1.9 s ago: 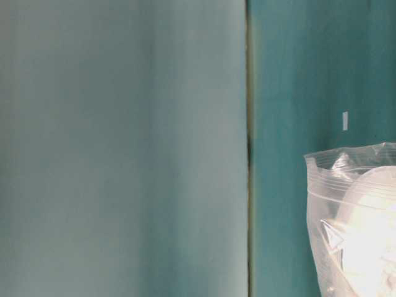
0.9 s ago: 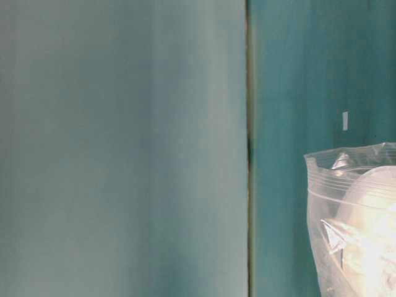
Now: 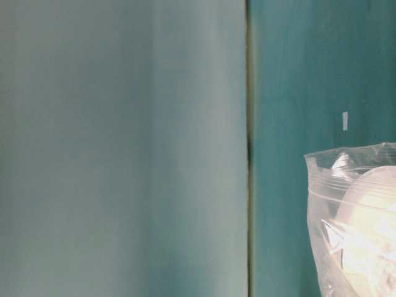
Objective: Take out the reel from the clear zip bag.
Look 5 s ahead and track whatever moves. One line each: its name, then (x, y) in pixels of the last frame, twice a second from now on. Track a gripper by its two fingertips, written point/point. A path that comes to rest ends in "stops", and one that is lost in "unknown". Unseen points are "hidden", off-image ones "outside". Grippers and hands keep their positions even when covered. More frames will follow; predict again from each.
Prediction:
black gripper: outside outside outside outside outside (316, 105)/(335, 79) (349, 165)/(369, 132) (371, 196)/(387, 160) (383, 187)/(393, 155) (386, 185)/(393, 159) (388, 183)/(391, 164)

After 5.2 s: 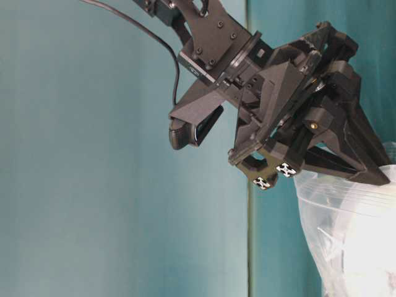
white reel: (369, 232) (369, 215) (366, 146) (364, 96) (362, 61) (361, 41) stops
clear zip bag: (350, 219) (358, 218) (361, 217) (360, 215) (360, 215) (360, 216) (359, 214) (359, 213) (359, 213) (360, 211) (360, 207)
black gripper: (389, 182)/(391, 166) (381, 145)/(382, 130) (368, 61)/(367, 47) outside outside outside outside outside outside outside outside

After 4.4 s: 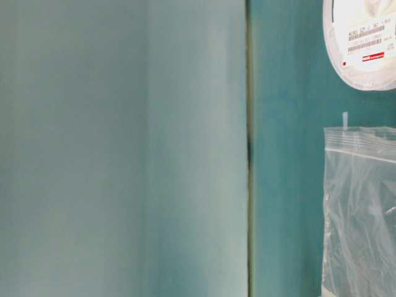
clear zip bag: (359, 212) (360, 208) (360, 204) (361, 200) stops

